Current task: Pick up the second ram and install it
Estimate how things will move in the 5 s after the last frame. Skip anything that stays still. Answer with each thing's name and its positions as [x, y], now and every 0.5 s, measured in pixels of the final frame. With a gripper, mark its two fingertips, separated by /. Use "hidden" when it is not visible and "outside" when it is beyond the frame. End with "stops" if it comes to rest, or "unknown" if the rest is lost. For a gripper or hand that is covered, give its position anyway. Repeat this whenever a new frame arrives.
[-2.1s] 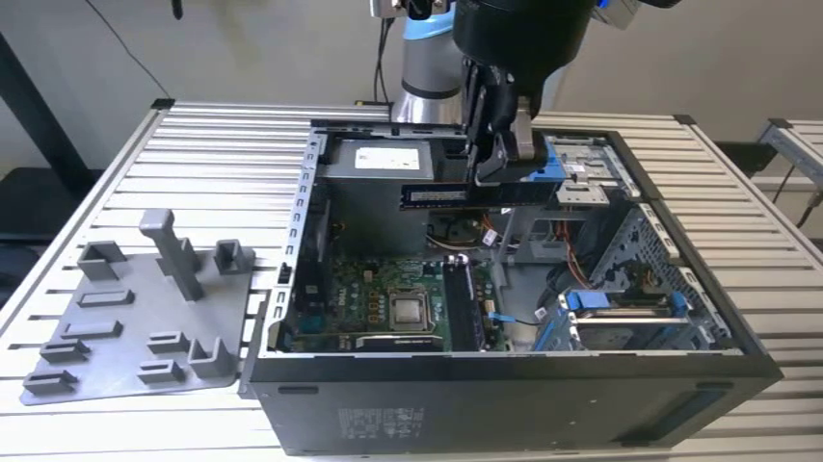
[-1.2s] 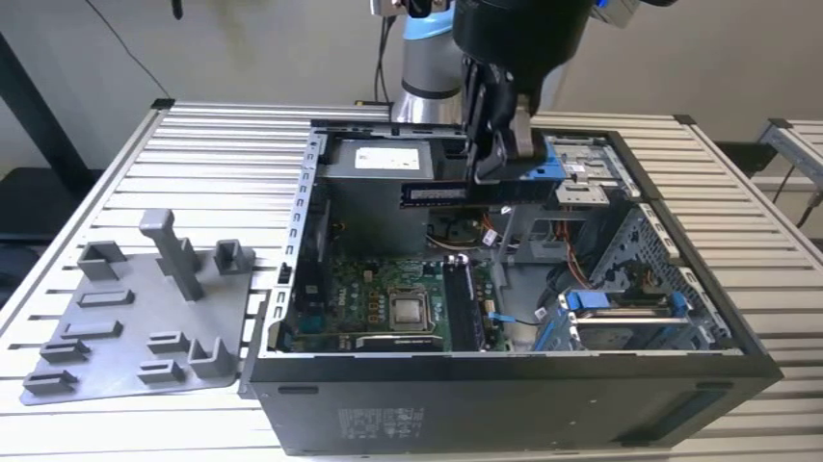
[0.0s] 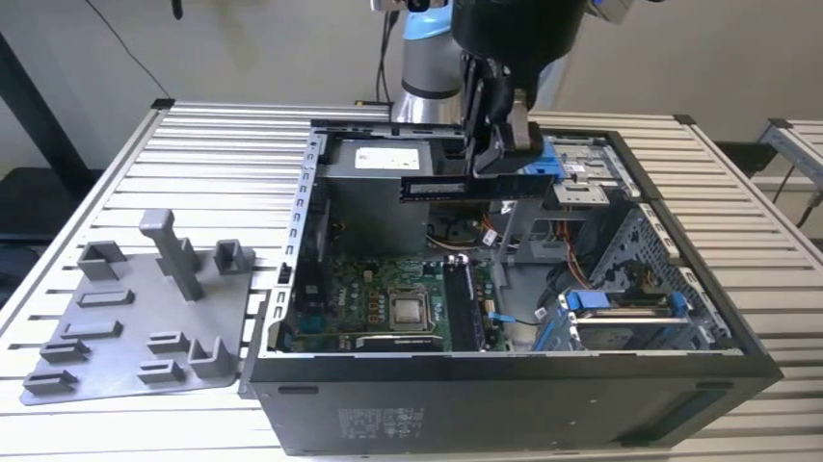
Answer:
RAM stick: [477, 187] [479, 186] [481, 184] [484, 184] [487, 183] [489, 182] [491, 182] stops
gripper: [474, 186]/[475, 189] [475, 184]/[476, 188] [479, 183]/[480, 186] [481, 182]/[482, 185] [483, 181]/[485, 185] [485, 181]/[486, 184] [487, 181]/[488, 184] stops

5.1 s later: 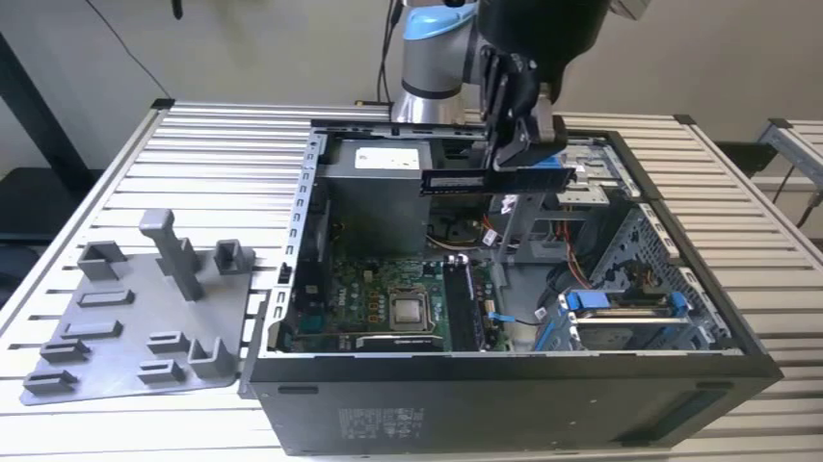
RAM stick: [496, 181] [497, 178] [496, 174] [494, 166] [493, 161] [491, 157] [491, 155] stops
gripper: [492, 179]/[494, 183] [493, 177]/[495, 180] [492, 171]/[493, 175] [489, 163]/[490, 166] [488, 158]/[489, 161] [487, 155]/[488, 158] [486, 153]/[487, 156] stops

